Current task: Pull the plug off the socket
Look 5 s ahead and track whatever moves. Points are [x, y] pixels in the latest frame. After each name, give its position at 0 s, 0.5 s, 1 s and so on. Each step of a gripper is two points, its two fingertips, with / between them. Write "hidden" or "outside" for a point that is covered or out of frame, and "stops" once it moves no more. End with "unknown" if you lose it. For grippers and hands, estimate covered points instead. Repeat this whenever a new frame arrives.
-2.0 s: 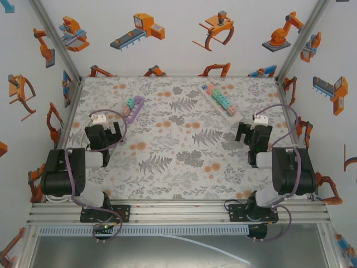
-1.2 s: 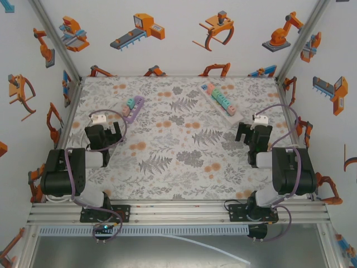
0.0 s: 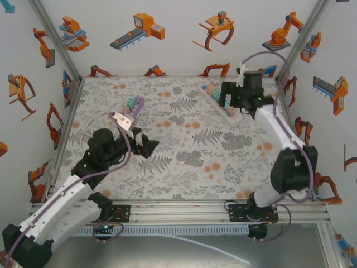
white power strip: [221, 104] [219, 104] [218, 105] [213, 111] [195, 137] [181, 153] [178, 156] stops
dusty pink plug: [231, 111] [230, 111] [228, 112] [225, 117] [214, 139] [201, 150] [199, 154] stops
teal plug: [226, 104] [224, 105] [223, 106] [219, 112] [205, 137] [191, 150] [189, 154] stops
teal plug: [221, 99] [219, 99] [218, 100] [214, 106] [196, 134] [182, 150] [179, 154] stops
green plug: [216, 94] [214, 94] [213, 95] [208, 101] [187, 131] [173, 150] [170, 154] stops
salmon plug: [210, 88] [209, 89] [208, 89] [202, 97] [179, 129] [163, 150] [160, 154] stops
robot's left gripper: [142, 123]/[158, 135] [165, 144]/[174, 164] [161, 141]/[171, 160] [153, 144]/[165, 163] [150, 154]/[157, 176] [151, 155]/[157, 177] [152, 154]/[159, 177] [142, 140]/[157, 154] [127, 135]/[146, 134] [134, 142]/[147, 139] [139, 148]/[149, 145]
robot's right gripper: [222, 90]/[241, 92] [215, 96]/[232, 93] [214, 103]/[228, 99] [209, 111]/[219, 105] [196, 139]/[202, 129] [182, 158]/[183, 145] [179, 161]/[181, 146] [184, 146]/[187, 128] [197, 147]/[201, 133] [192, 150]/[194, 141] [191, 152]/[191, 146]

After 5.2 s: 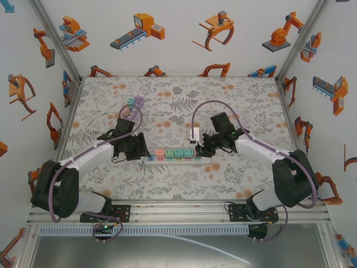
dusty pink plug: [199, 154] [199, 153] [199, 152] [199, 147] [201, 142] [207, 152] [214, 169] [212, 172] stops
robot's left gripper: [140, 149]/[148, 147] [143, 151]/[150, 149] [144, 150]/[152, 149] [142, 149]/[150, 148] [141, 137]/[150, 136] [160, 140]/[167, 151] [167, 155]/[169, 178] [168, 153]/[171, 176] [166, 151]/[171, 173] [161, 145]/[169, 166] [144, 135]/[161, 145]
robot's right gripper: [191, 152]/[191, 146] [191, 152]/[191, 146] [191, 152]/[191, 146] [191, 149]/[192, 143] [198, 132]/[201, 127] [213, 137]/[217, 138] [219, 158]/[223, 161] [215, 159]/[219, 162] [217, 161]/[223, 165] [221, 150]/[229, 153] [204, 148]/[210, 141]

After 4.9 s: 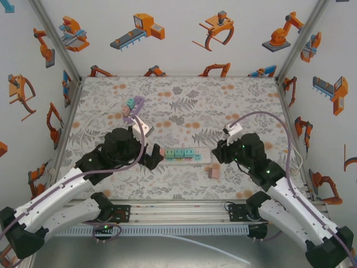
teal plug: [189, 154] [189, 154] [189, 154] [189, 153] [189, 153] [189, 153] [189, 151] [190, 145] [192, 146] [194, 160] [197, 168]
robot's left gripper: [149, 136]/[165, 149] [131, 136]/[148, 136] [133, 141]/[148, 139] [138, 145]/[149, 144] [141, 148]/[151, 146] [142, 147]/[151, 146] [142, 147]/[151, 146] [140, 146]/[151, 146] [141, 135]/[152, 136] [152, 141]/[161, 154] [163, 153]/[168, 175]
robot's right gripper: [211, 143]/[218, 139] [190, 152]/[191, 141] [181, 157]/[181, 147] [180, 155]/[180, 148] [180, 155]/[180, 148] [180, 154]/[180, 148] [180, 153]/[180, 147] [181, 142]/[182, 136] [193, 131]/[198, 130] [199, 147]/[203, 149] [201, 156]/[205, 158]

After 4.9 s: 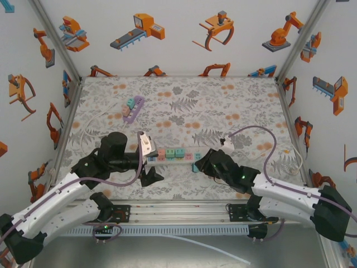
robot's left gripper: [162, 151]/[167, 173] [165, 154]/[168, 176] [164, 153]/[169, 176] [164, 153]/[168, 175] [159, 148]/[167, 168] [148, 141]/[164, 152] [131, 141]/[149, 140] [137, 144]/[150, 143] [140, 148]/[151, 147] stops
robot's right gripper: [201, 155]/[206, 157] [199, 158]/[204, 160] [200, 158]/[204, 161] [205, 159]/[211, 161] [210, 147]/[218, 147] [192, 145]/[198, 137] [175, 152]/[177, 143] [171, 154]/[172, 146] stops

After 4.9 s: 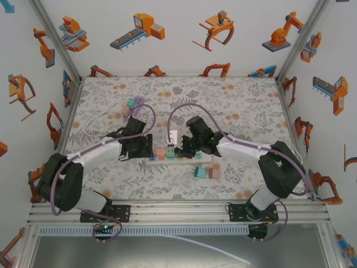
dusty pink plug: [214, 174] [214, 174] [214, 174] [214, 174] [214, 174] [214, 174] [208, 173] stops
teal plug: [200, 173] [200, 173] [200, 173] [200, 173] [200, 173] [199, 173] [194, 173] stops
teal plug: [180, 152] [181, 149] [187, 143] [207, 139] [226, 150] [228, 173] [220, 172] stops
robot's left gripper: [142, 148]/[153, 148] [143, 147]/[154, 147] [143, 146]/[154, 147] [142, 135]/[156, 136] [149, 129]/[162, 139] [156, 140]/[162, 162] [157, 141]/[163, 163] [157, 142]/[163, 163] [152, 138]/[161, 157] [142, 135]/[157, 148] [130, 137]/[149, 140]
robot's right gripper: [172, 153]/[172, 147] [172, 149]/[173, 143] [175, 140]/[177, 134] [206, 125]/[212, 124] [234, 137]/[239, 140] [232, 159]/[237, 162] [224, 160]/[228, 162] [221, 160]/[227, 164] [225, 156]/[234, 163] [212, 133]/[223, 132] [177, 146]/[182, 132]

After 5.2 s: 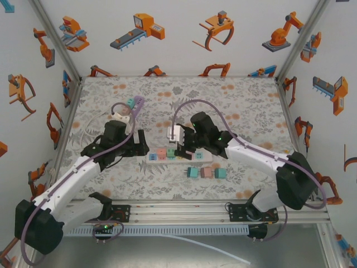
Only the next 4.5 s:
green plug: [171, 152] [171, 152] [171, 153] [170, 153] [170, 152] [171, 149] [179, 141] [202, 137] [224, 149] [231, 161]
robot's left gripper: [130, 141]/[147, 140] [136, 143]/[149, 142] [141, 146]/[152, 145] [145, 147]/[153, 146] [145, 146]/[153, 146] [145, 145]/[153, 145] [142, 142]/[151, 141] [151, 133]/[159, 136] [167, 148]/[172, 161] [174, 153]/[175, 175]
robot's right gripper: [170, 151]/[171, 136] [164, 156]/[164, 146] [162, 154]/[162, 148] [162, 154]/[162, 148] [162, 153]/[162, 148] [161, 148]/[161, 141] [168, 132]/[172, 127] [207, 121]/[212, 122] [234, 137]/[237, 141] [240, 156]/[243, 161]

